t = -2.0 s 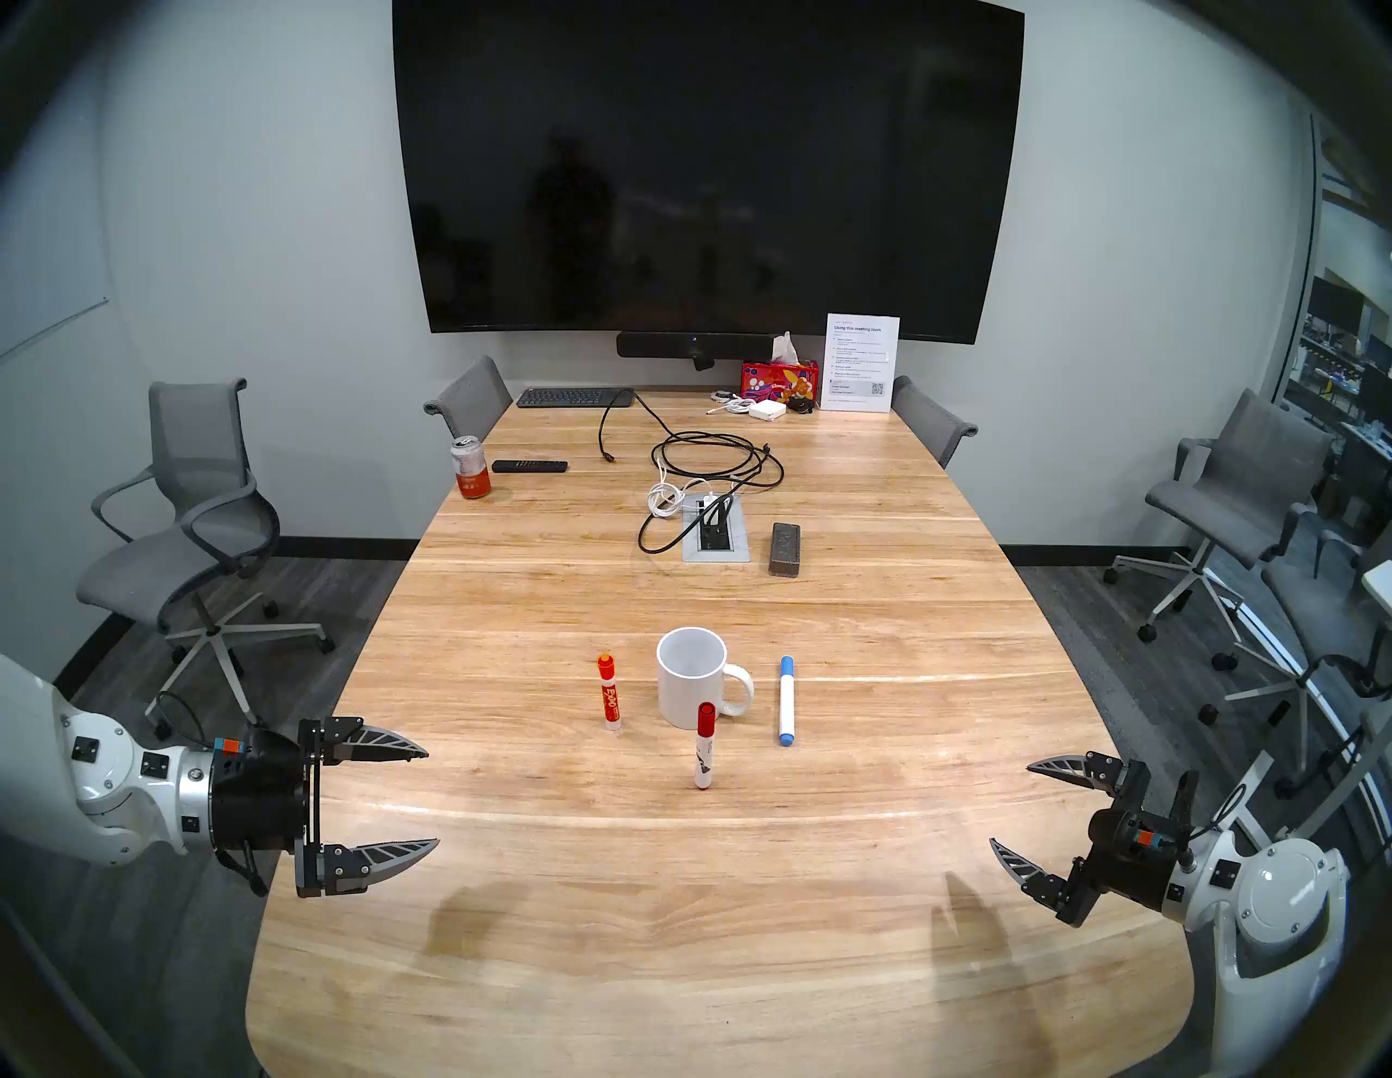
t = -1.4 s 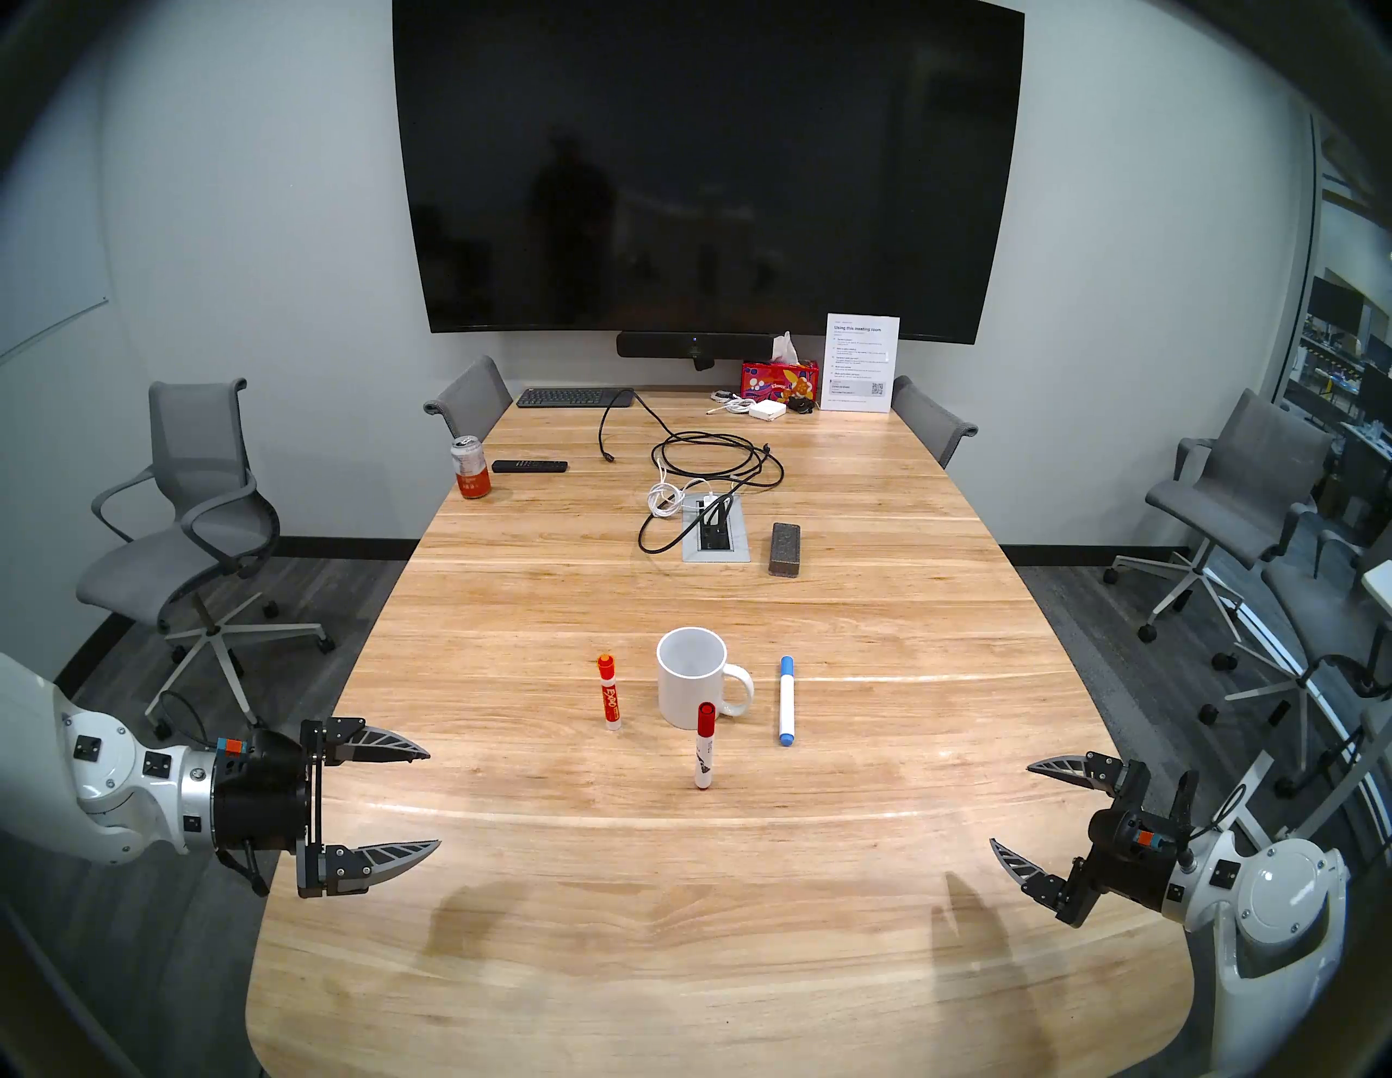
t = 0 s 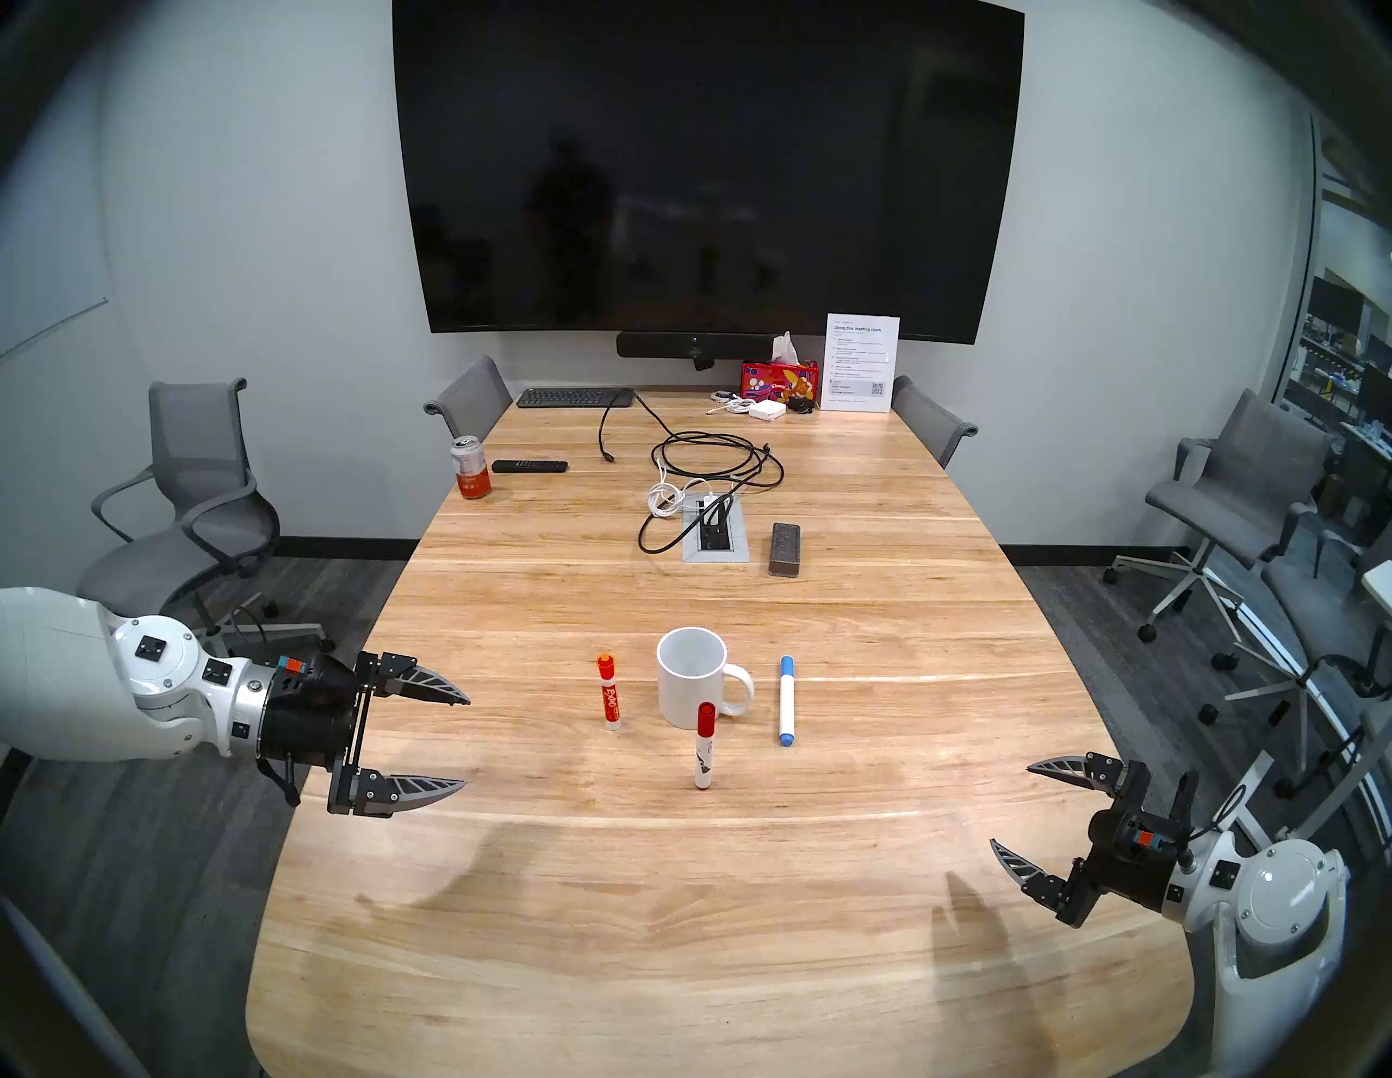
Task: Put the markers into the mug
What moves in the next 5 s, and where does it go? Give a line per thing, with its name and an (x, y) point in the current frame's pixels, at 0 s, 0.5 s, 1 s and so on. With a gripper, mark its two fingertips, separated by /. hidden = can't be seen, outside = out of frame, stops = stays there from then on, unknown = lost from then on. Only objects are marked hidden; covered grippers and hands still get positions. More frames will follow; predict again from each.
robot's left gripper: (471, 702)/(468, 778) (493, 703)/(488, 773) (514, 703)/(506, 769) (537, 702)/(527, 767) (550, 688)/(546, 750) (562, 682)/(558, 742) (579, 669)/(574, 728) (591, 668)/(587, 726) (600, 659)/(596, 716) (611, 658)/(606, 714) (623, 656)/(619, 711)

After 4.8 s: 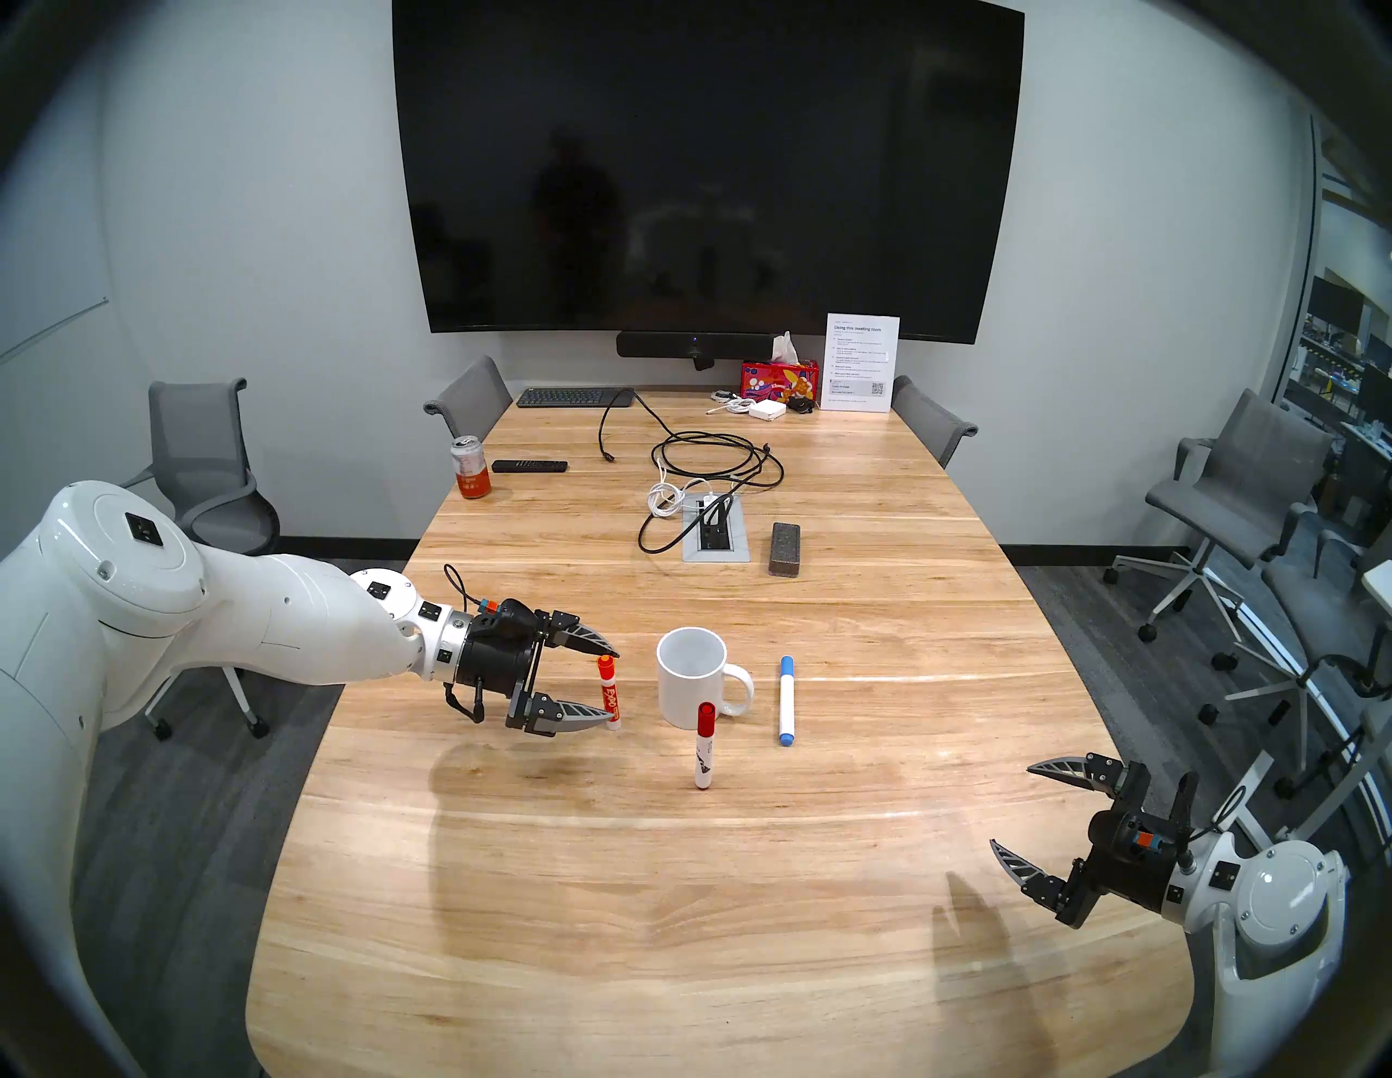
orange-red marker: (609, 691) (605, 698) (611, 696) (622, 643) (625, 629) (638, 617) (657, 606) (660, 625) (663, 644) (666, 663) (664, 669)
robot's left gripper: (619, 654)/(615, 710) (626, 659)/(621, 714) (631, 677)/(630, 684) (642, 629)/(641, 637) (646, 625)/(644, 633) (657, 597)/(656, 604) (679, 592)/(678, 598) (690, 584)/(689, 590) (702, 593)/(701, 599) (687, 652)/(686, 658) (674, 650)/(663, 701)

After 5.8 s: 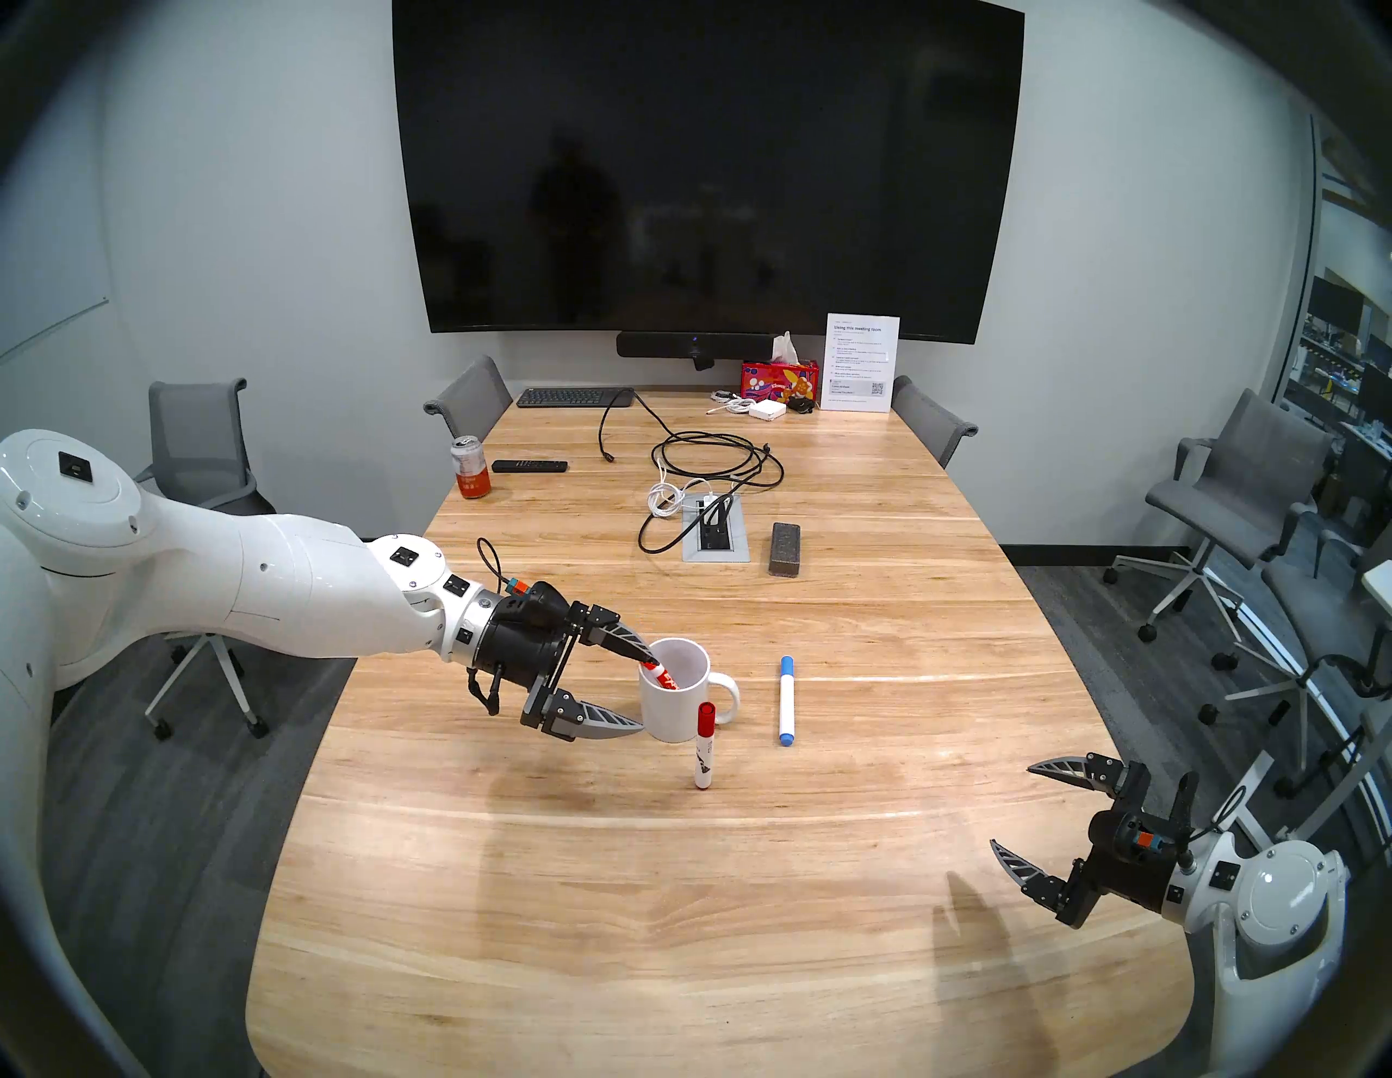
white marker with dark red cap: (705, 745) (705, 745) (705, 745) (705, 745) (705, 745) (705, 745) (705, 745) (705, 745) (702, 736) (696, 712) (686, 677)
robot's left gripper: (659, 662)/(644, 723) (665, 661)/(650, 724) (677, 666)/(660, 729) (692, 679)/(672, 741) (704, 679)/(684, 740) (715, 681)/(694, 742) (720, 687)/(697, 748) (731, 695)/(707, 755) (726, 723)/(724, 727) (721, 702)/(718, 709) (699, 642)/(696, 649)

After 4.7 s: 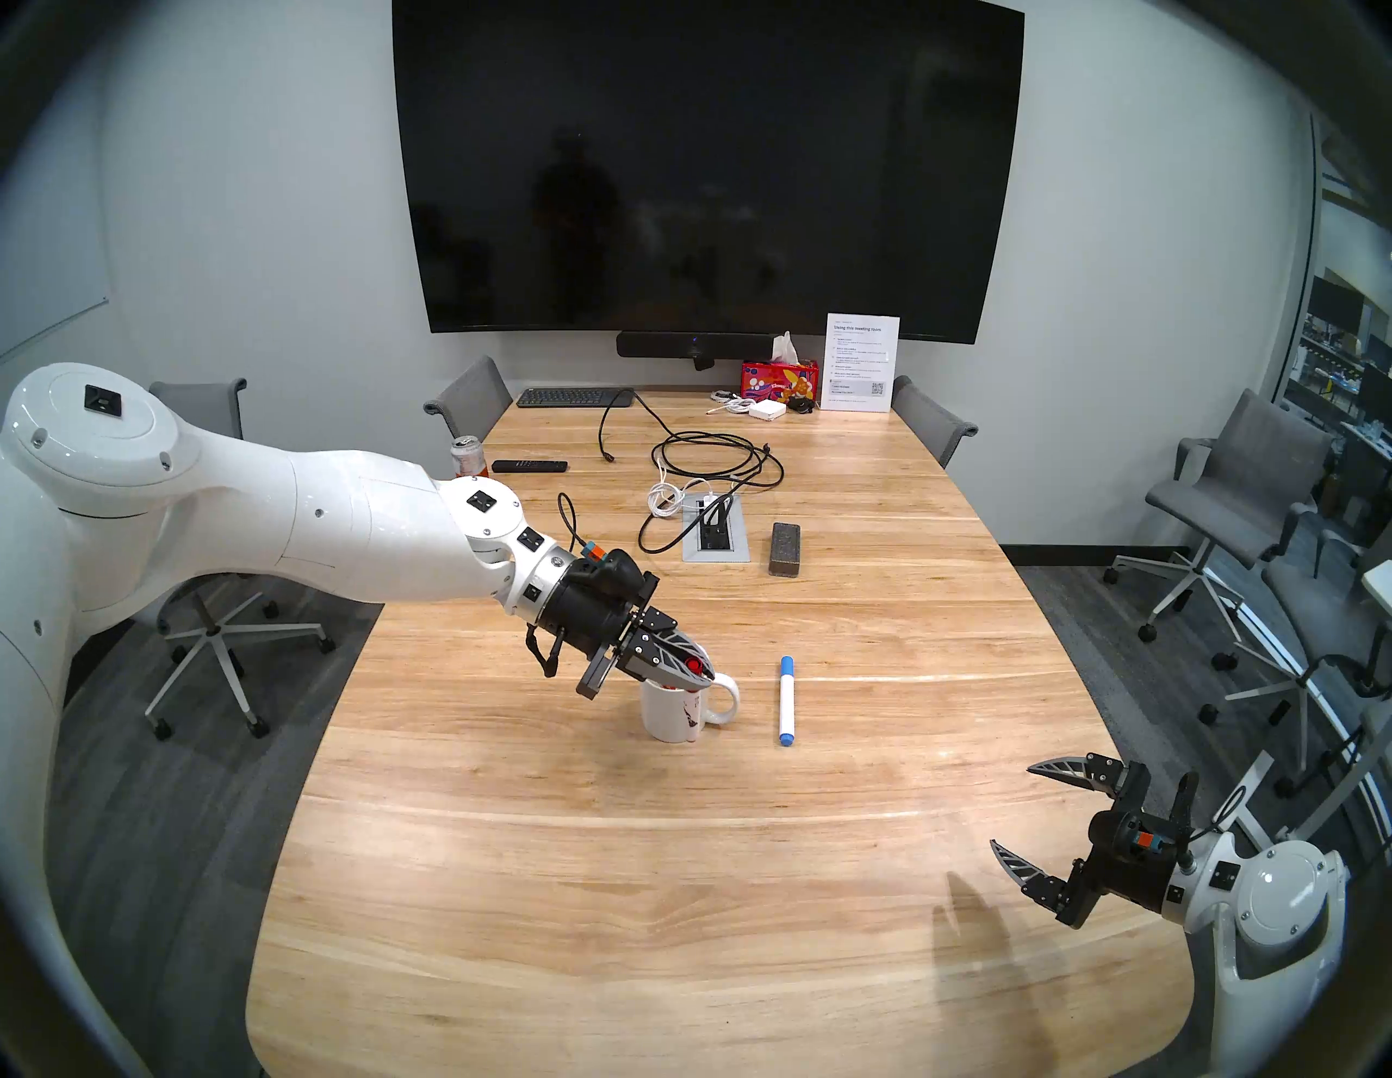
white marker with dark red cap: (694, 702) (681, 660) (668, 617) (660, 649) (654, 675) stops
robot's left gripper: (714, 674)/(711, 681) (695, 626)/(692, 633) (687, 592)/(685, 599) (673, 609)/(672, 615) (664, 652)/(663, 658) (661, 640)/(653, 694) (619, 662)/(608, 718) (586, 655)/(575, 713) (570, 651)/(561, 710) stops
robot's right gripper: (1028, 769)/(992, 839) (1028, 769)/(992, 839) (1028, 769)/(992, 839) (1028, 769)/(992, 839) (1028, 769)/(992, 839) (1028, 769)/(992, 839) (1028, 769)/(992, 839) (1028, 769)/(992, 839) (984, 777)/(952, 850) (938, 761)/(907, 831) (899, 757)/(865, 817)

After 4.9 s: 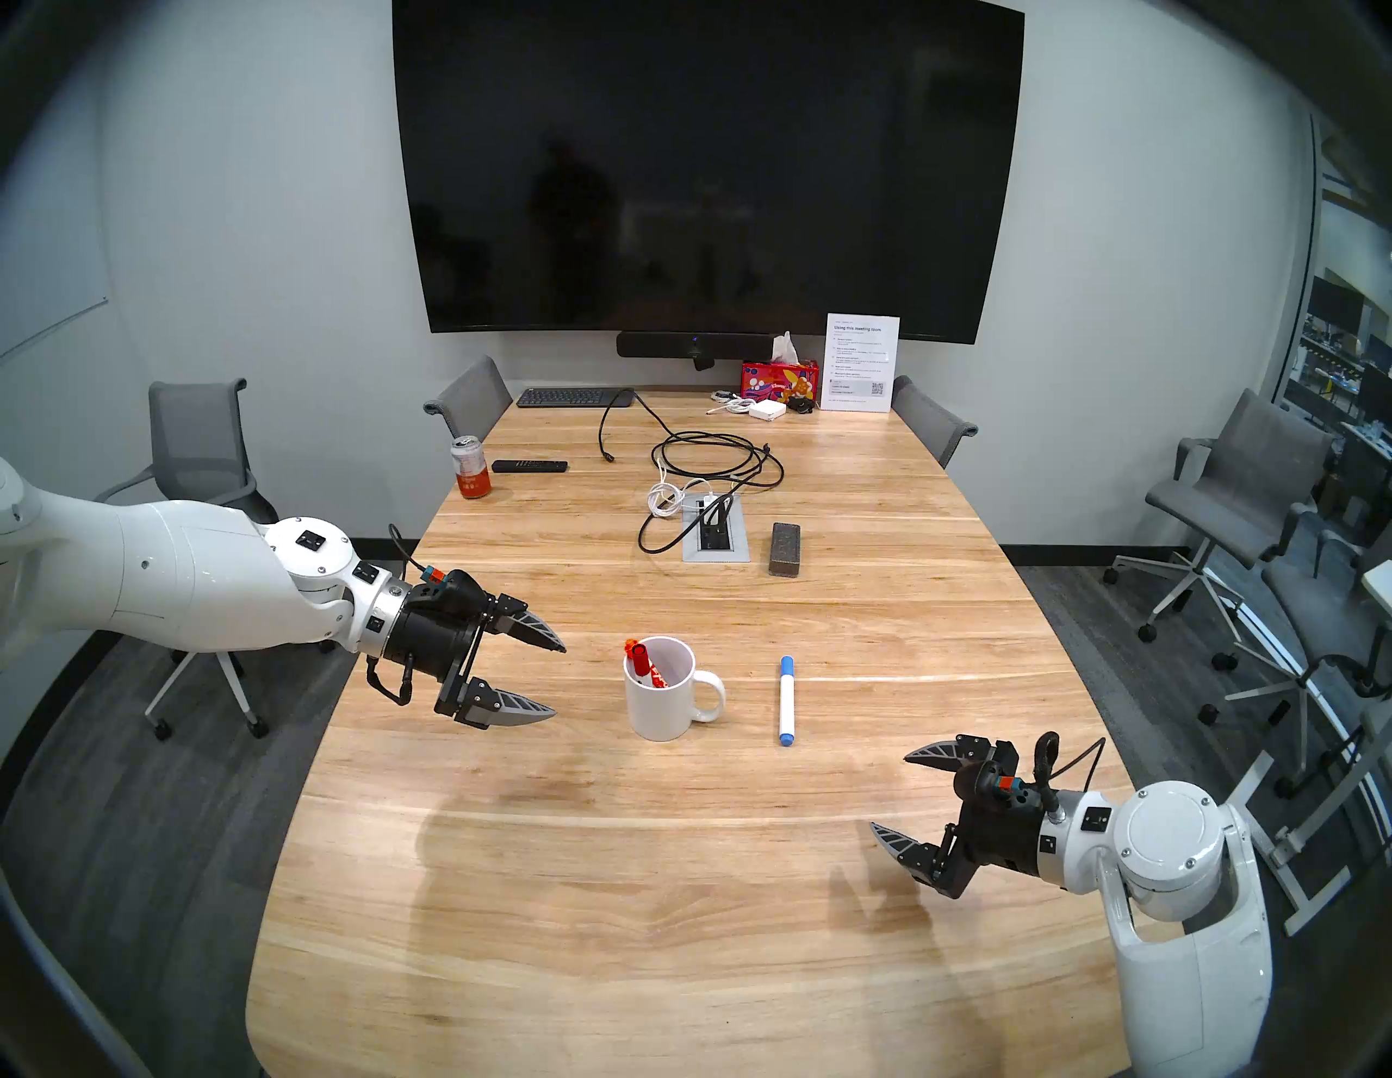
robot's right gripper: (904, 757)/(870, 820) (885, 750)/(848, 805) (852, 751)/(814, 799) (840, 731)/(800, 776) (837, 724)/(796, 768) (820, 730)/(777, 776) (812, 737)/(768, 781) (803, 722)/(757, 761) (806, 710)/(758, 743) (807, 690)/(760, 718) (807, 672)/(760, 698)

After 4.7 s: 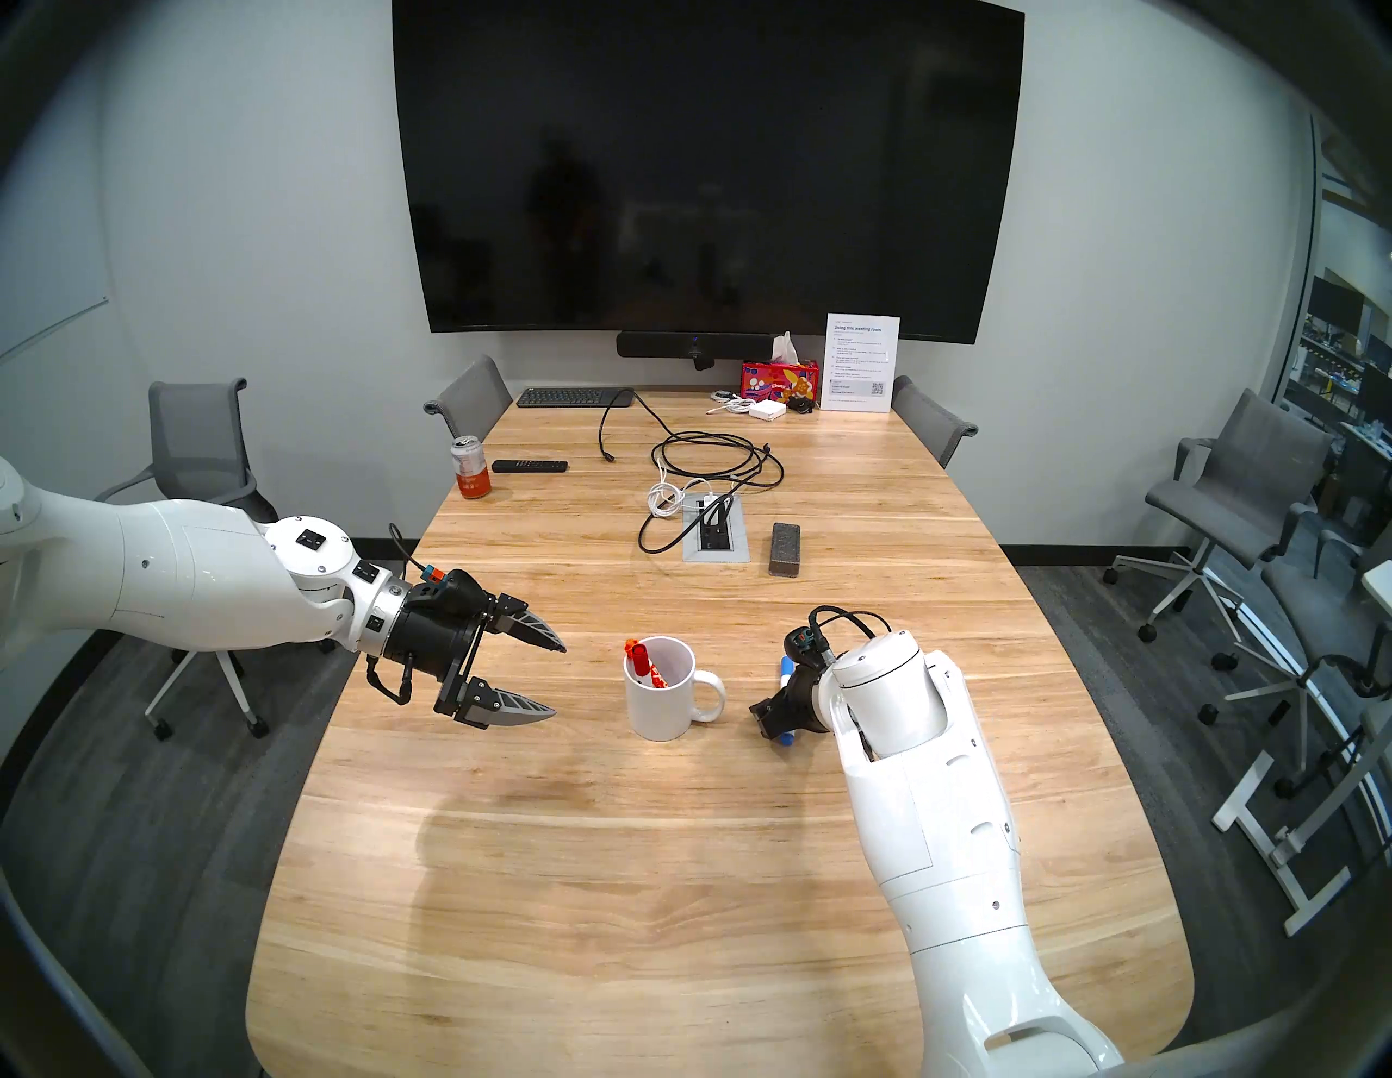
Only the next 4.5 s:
blue and white marker: (785, 700) (803, 701) (820, 703) (827, 694) (817, 668) (781, 653) (737, 642) (702, 632) (677, 624) (653, 616)
robot's right gripper: (809, 683)/(761, 710) (807, 666)/(760, 692) (799, 671)/(793, 674) (818, 686)/(813, 689) (800, 642)/(795, 644) (761, 610)/(755, 612) (717, 603)/(710, 604) (677, 596)/(670, 598) (654, 584)/(647, 585) (636, 576)/(629, 578)

